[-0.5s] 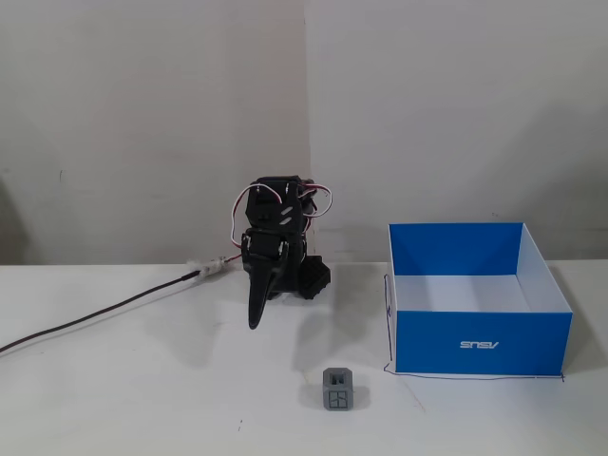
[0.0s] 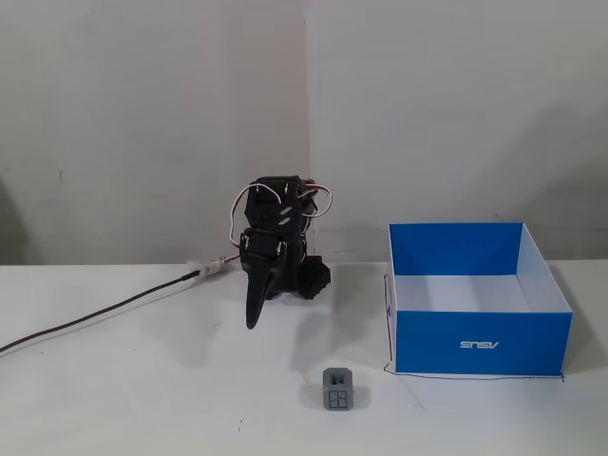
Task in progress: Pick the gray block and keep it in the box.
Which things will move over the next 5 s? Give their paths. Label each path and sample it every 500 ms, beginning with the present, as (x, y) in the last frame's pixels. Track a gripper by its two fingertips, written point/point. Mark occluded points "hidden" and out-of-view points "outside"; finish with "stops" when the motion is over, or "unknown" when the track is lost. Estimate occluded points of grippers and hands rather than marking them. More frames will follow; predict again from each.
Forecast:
gray block: (337, 389) (337, 389) (337, 389) (337, 389) (337, 389) (339, 389) (337, 347) (365, 289) (407, 272) (449, 256) (478, 325)
gripper: (252, 328)/(252, 328) (279, 287)/(279, 287) (320, 320)/(321, 320) (336, 345)/(345, 356) (332, 372)/(337, 399) (339, 385)/(342, 397) (331, 354)/(333, 364) (369, 262)/(374, 256) (413, 206)/(422, 192) (441, 252)/(458, 245) (465, 256)/(514, 239)

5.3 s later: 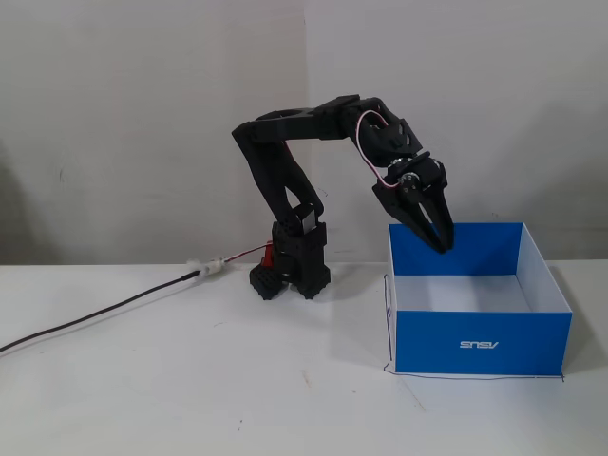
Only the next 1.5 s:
gripper: (448, 252)/(449, 252) (362, 249)/(362, 249) (287, 271)/(287, 271) (274, 301)/(274, 301)

